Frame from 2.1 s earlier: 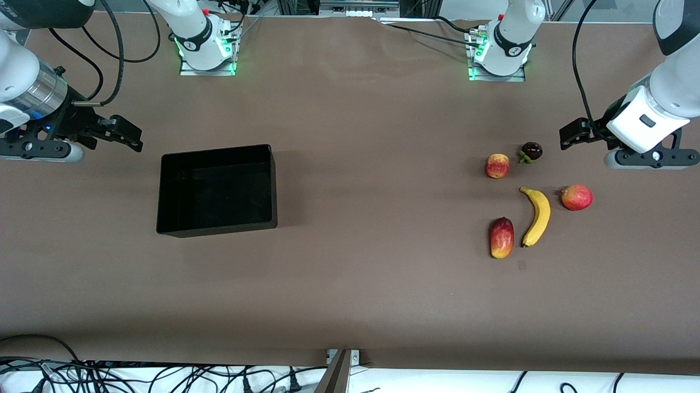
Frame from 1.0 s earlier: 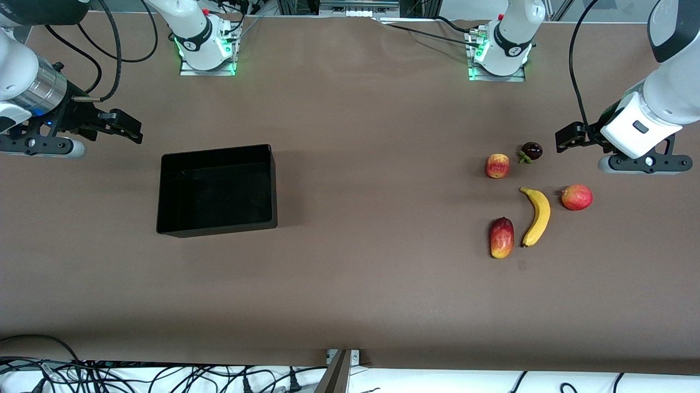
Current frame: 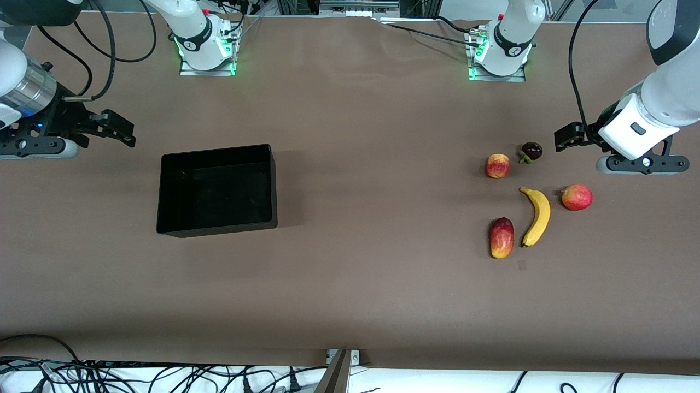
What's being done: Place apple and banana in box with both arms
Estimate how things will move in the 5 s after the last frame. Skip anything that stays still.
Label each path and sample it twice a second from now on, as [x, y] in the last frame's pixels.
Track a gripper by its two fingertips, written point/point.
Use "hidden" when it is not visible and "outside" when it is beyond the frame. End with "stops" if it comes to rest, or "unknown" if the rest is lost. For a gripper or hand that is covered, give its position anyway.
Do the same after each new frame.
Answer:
black box: [217, 190] [217, 190] [217, 190] [217, 190] [216, 192] [232, 200] [301, 193] [350, 189] [400, 185] [411, 184] [411, 184]
robot's left gripper: [558, 148]/[600, 148] [558, 148]/[601, 149] [559, 148]/[601, 149] [559, 148]/[601, 149] [559, 148]/[601, 149] [560, 148]/[602, 149] [560, 148]/[602, 149] [557, 152]/[598, 152] [548, 153]/[587, 153] [517, 155]/[551, 157] [489, 155]/[519, 158]
robot's right gripper: [89, 143]/[132, 143] [100, 156]/[140, 154] [137, 191]/[170, 189] [147, 193]/[174, 191] [162, 192]/[166, 192] [168, 200]/[169, 200] [250, 187]/[252, 187] [321, 175]/[322, 176] [351, 178]/[353, 178] [351, 183]/[360, 182] [291, 199]/[324, 201]

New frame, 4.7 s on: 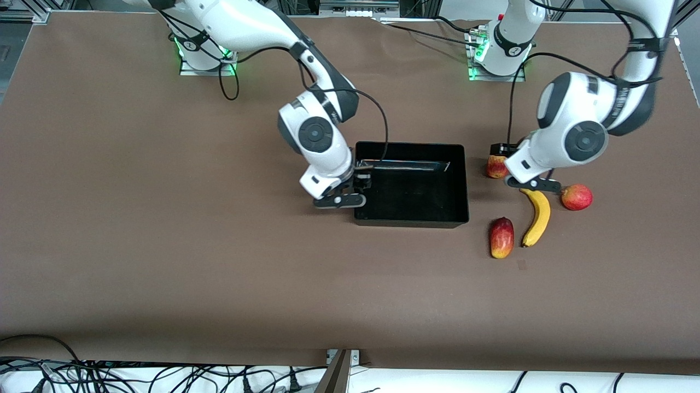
red-yellow apple: [498, 166] [498, 166] [498, 165] [499, 165] hidden hidden [427, 165] stops
robot's left gripper: [497, 153]/[529, 156] [486, 157]/[514, 160] [486, 165]/[507, 167] [488, 160]/[510, 164] [419, 157]/[441, 159] [417, 162]/[437, 164] [422, 166]/[452, 166] [501, 192]/[536, 195] [529, 222]/[558, 235] [528, 218]/[542, 225] [537, 215]/[548, 221]
robot's right gripper: [342, 189]/[360, 188] [244, 189]/[281, 191] [132, 152]/[172, 150] [99, 120]/[140, 118] [96, 123]/[137, 122] [86, 125]/[128, 125] [80, 125]/[123, 125] stops

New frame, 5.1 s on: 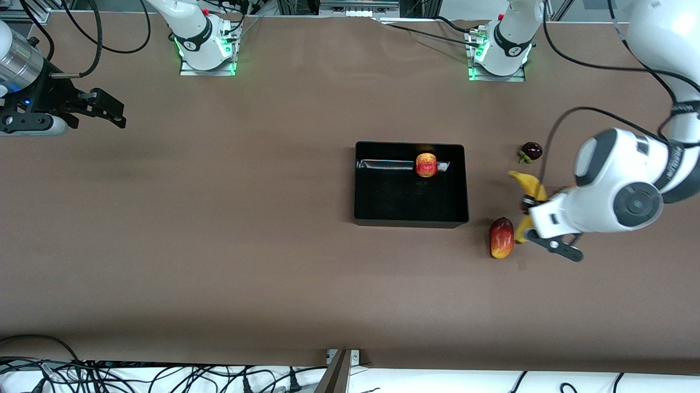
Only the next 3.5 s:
yellow banana: [530, 206] [413, 183] [391, 181] stops
robot's left gripper: [526, 211]/[538, 216] [411, 185]/[423, 188] [392, 184]/[402, 185] [390, 188]/[408, 190] [464, 181]/[503, 178] [553, 176]/[594, 179] [582, 139]/[629, 140] [583, 138]/[627, 139]

